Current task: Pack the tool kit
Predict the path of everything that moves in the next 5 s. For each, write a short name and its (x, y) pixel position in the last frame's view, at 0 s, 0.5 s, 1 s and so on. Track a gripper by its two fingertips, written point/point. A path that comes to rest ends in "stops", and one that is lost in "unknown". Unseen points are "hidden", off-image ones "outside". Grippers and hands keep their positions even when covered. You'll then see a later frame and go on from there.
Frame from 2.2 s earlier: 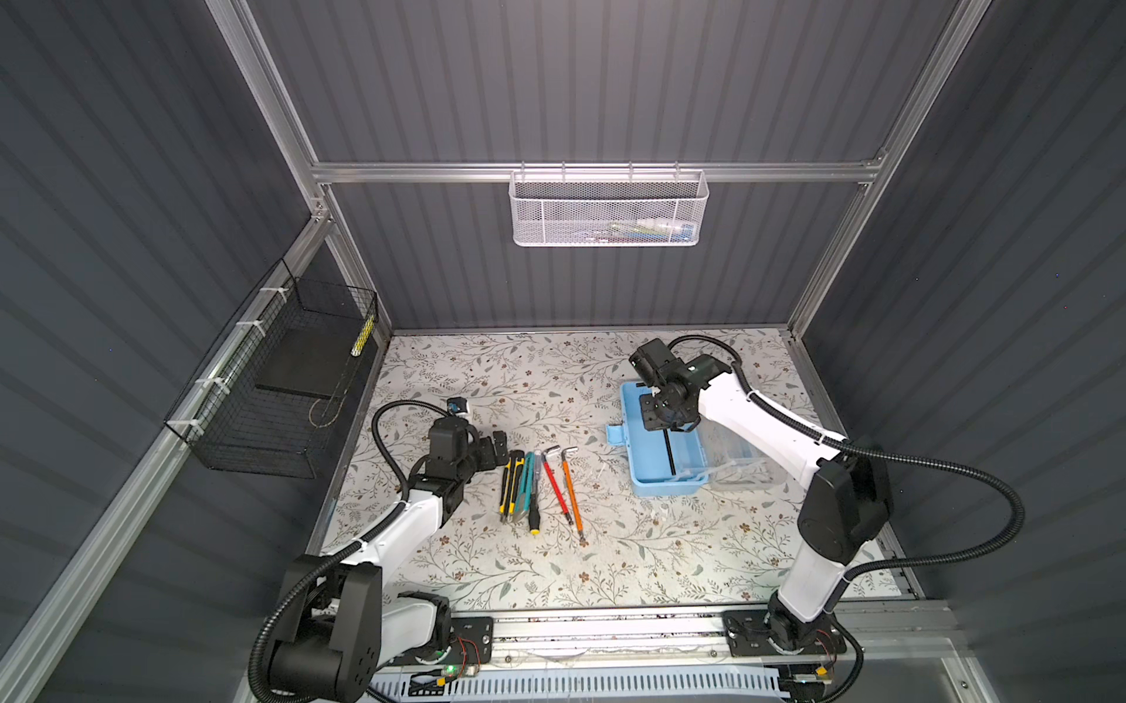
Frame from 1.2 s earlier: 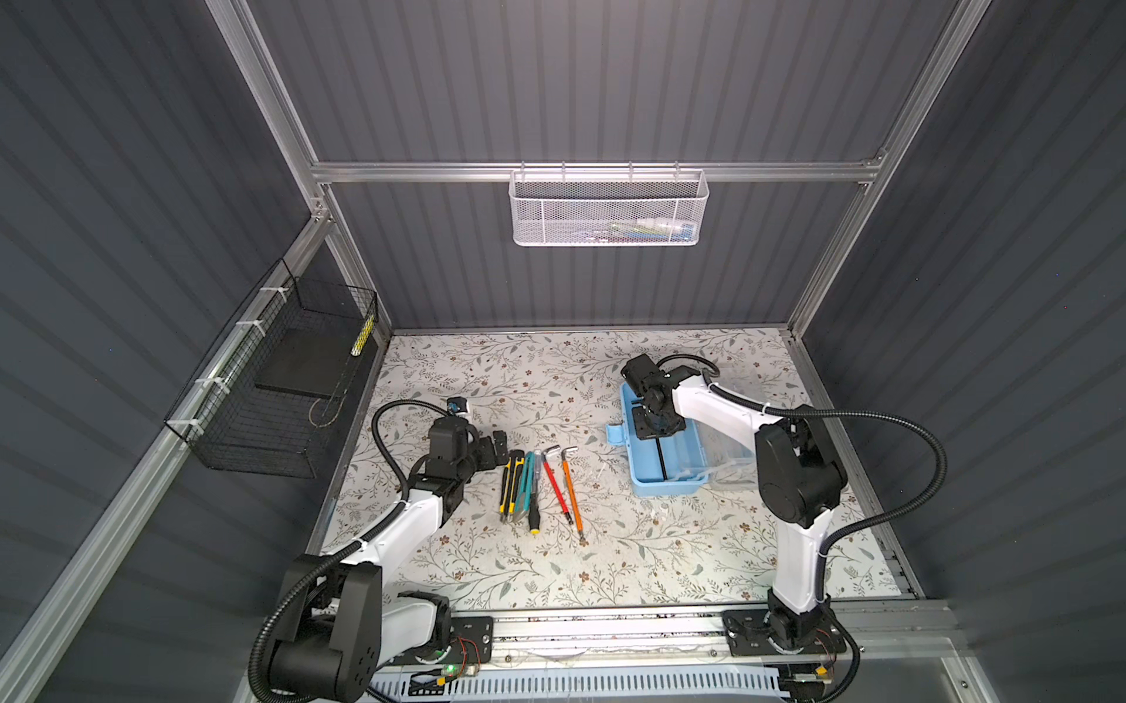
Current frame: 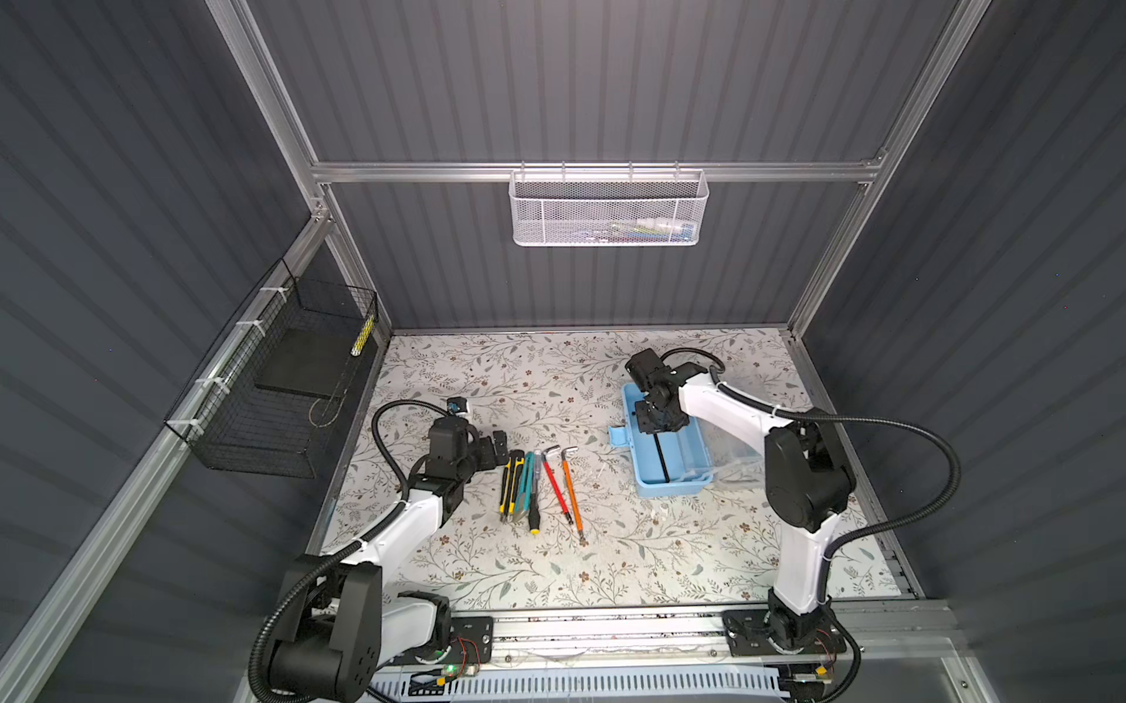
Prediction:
orange hex key: (572, 494) (572, 494) (572, 494) (572, 494) (572, 494) (572, 494) (572, 494) (574, 493) (582, 488) (597, 465) (633, 448)
robot's right gripper: (652, 424)/(664, 423) (612, 414)/(628, 409) (557, 453)/(573, 442) (560, 480)/(575, 469) (563, 496)/(578, 484) (567, 492)/(581, 482) (564, 490)/(574, 482) (566, 489)/(572, 484) (574, 483)/(577, 481) (585, 455)/(589, 453) (620, 424)/(624, 422)

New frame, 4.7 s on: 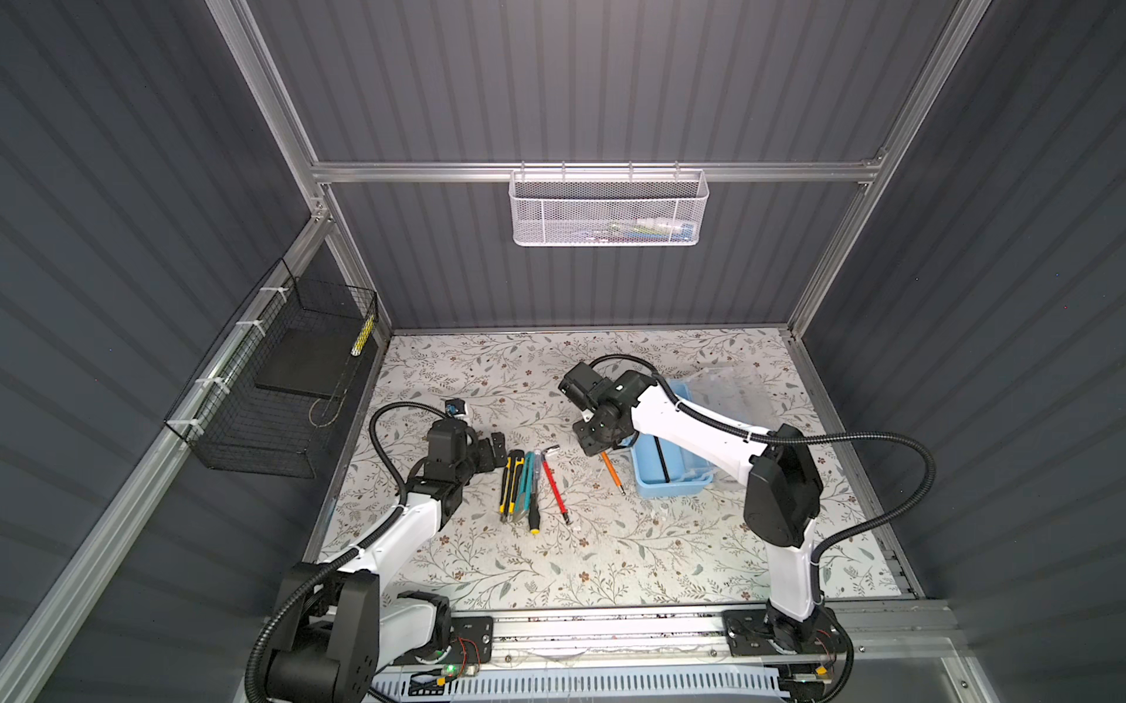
orange hex key: (603, 453) (653, 445) stops
robot's right gripper: (595, 441)/(599, 439) (642, 424)/(646, 423) (650, 420)/(654, 419) (643, 423)/(647, 422) (644, 436)/(648, 435) (641, 437)/(652, 435) (627, 409)/(643, 406) (564, 460)/(580, 449) (549, 494)/(564, 481) (546, 492)/(560, 481) (546, 488)/(555, 481)

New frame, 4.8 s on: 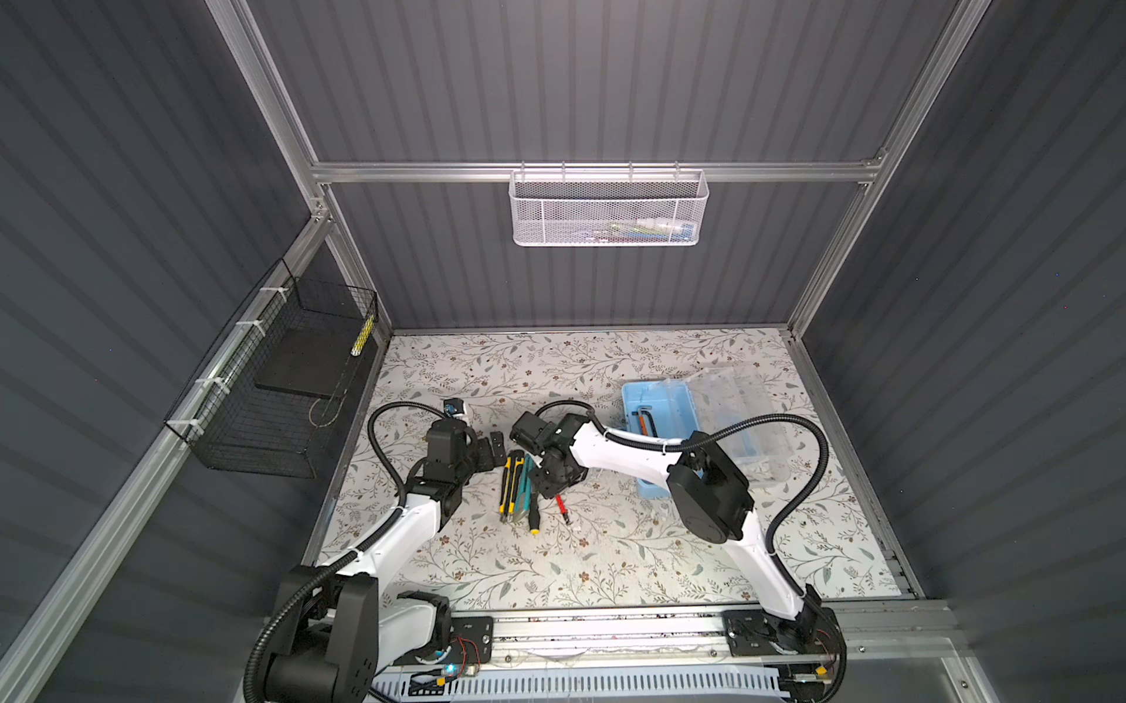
red hex key: (554, 485) (556, 485) (562, 483) (574, 469) (621, 452) (659, 444) (660, 445) (665, 441) stops
robot's right gripper: (546, 490)/(558, 481) (549, 486)/(554, 483) (558, 485)/(561, 483) (563, 467)/(566, 464) (619, 430)/(623, 429) (656, 423)/(660, 421) (652, 434)/(656, 433) (660, 430)/(663, 429) (660, 433)/(669, 429) (640, 417)/(655, 411) (560, 445)/(579, 438)

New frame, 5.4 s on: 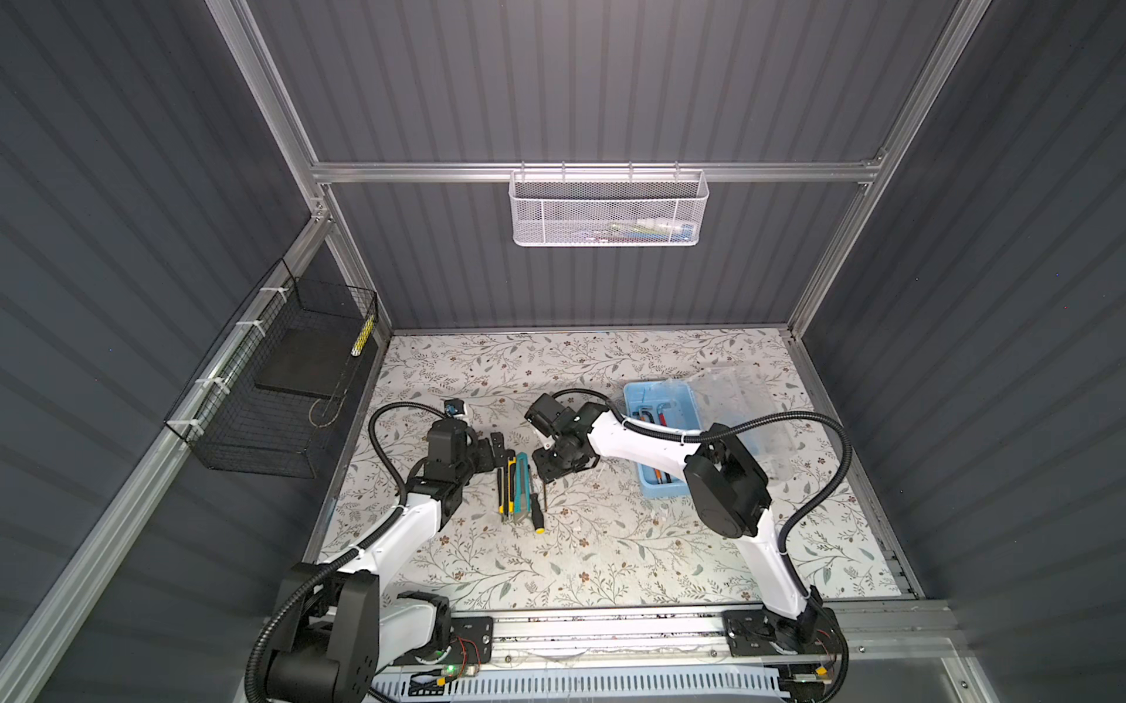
small clear-handled screwdriver: (544, 480) (544, 480) (544, 480) (548, 478) (579, 463) (642, 430) (706, 397) (735, 404) (739, 417) (730, 415) (728, 415)
robot's right gripper: (539, 475)/(558, 467) (534, 474)/(552, 464) (533, 477)/(549, 468) (541, 474)/(550, 470) (552, 462)/(558, 459) (610, 408)/(617, 407) (690, 390)/(697, 389) (738, 390)/(745, 389) (733, 404)/(739, 402) (723, 410)/(734, 408) (705, 401)/(729, 396)

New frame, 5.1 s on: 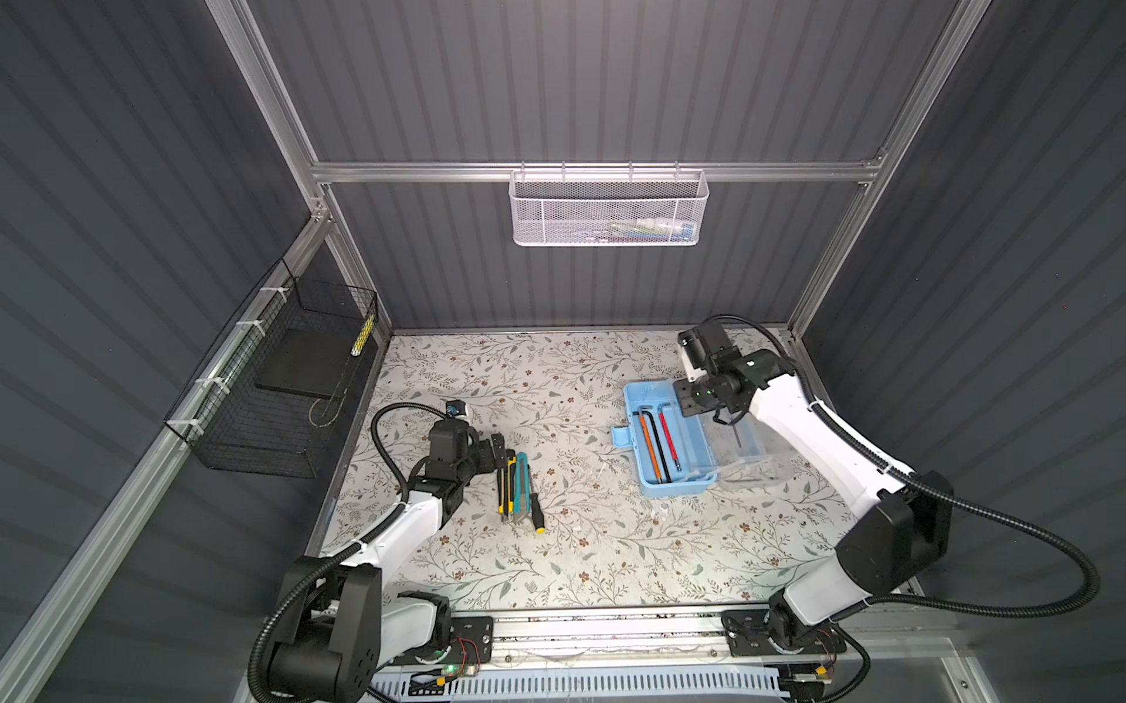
black and yellow screwdriver: (535, 501) (535, 501) (535, 501) (535, 501) (540, 498) (566, 480) (664, 436) (731, 411) (742, 413) (744, 413) hidden
robot's right gripper: (681, 400)/(705, 394) (558, 501)/(576, 488) (527, 517)/(546, 503) (529, 519)/(546, 507) (537, 517)/(548, 509) (563, 492)/(573, 486) (667, 422)/(678, 418) (731, 419)/(742, 416) (743, 422)/(755, 419) (738, 421)/(753, 418) (696, 405)/(720, 398)

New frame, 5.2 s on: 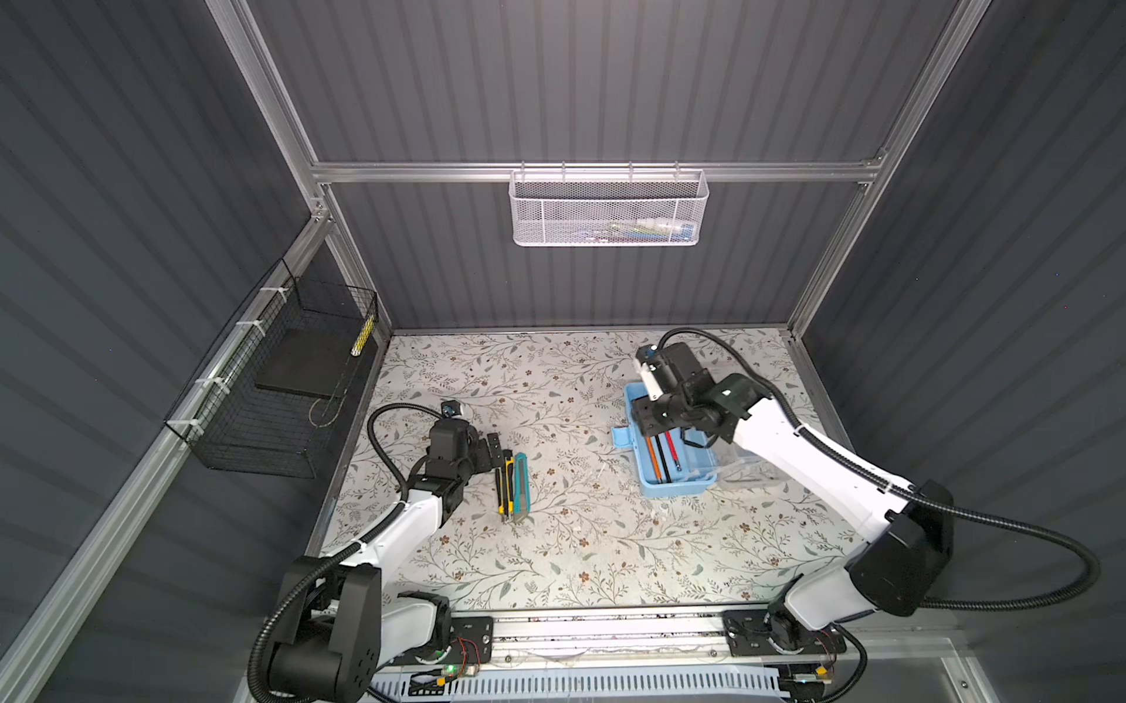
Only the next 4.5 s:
teal utility knife: (521, 487) (521, 487) (521, 487) (522, 487) (524, 487) (524, 487) (537, 484) stops
robot's right gripper: (634, 414)/(657, 407) (536, 460)/(557, 449) (516, 480)/(536, 468) (513, 493)/(534, 478) (521, 495)/(541, 478) (519, 495)/(536, 479) (538, 492)/(551, 480) (544, 475)/(563, 460) (542, 501)/(559, 476) (544, 495)/(555, 478)

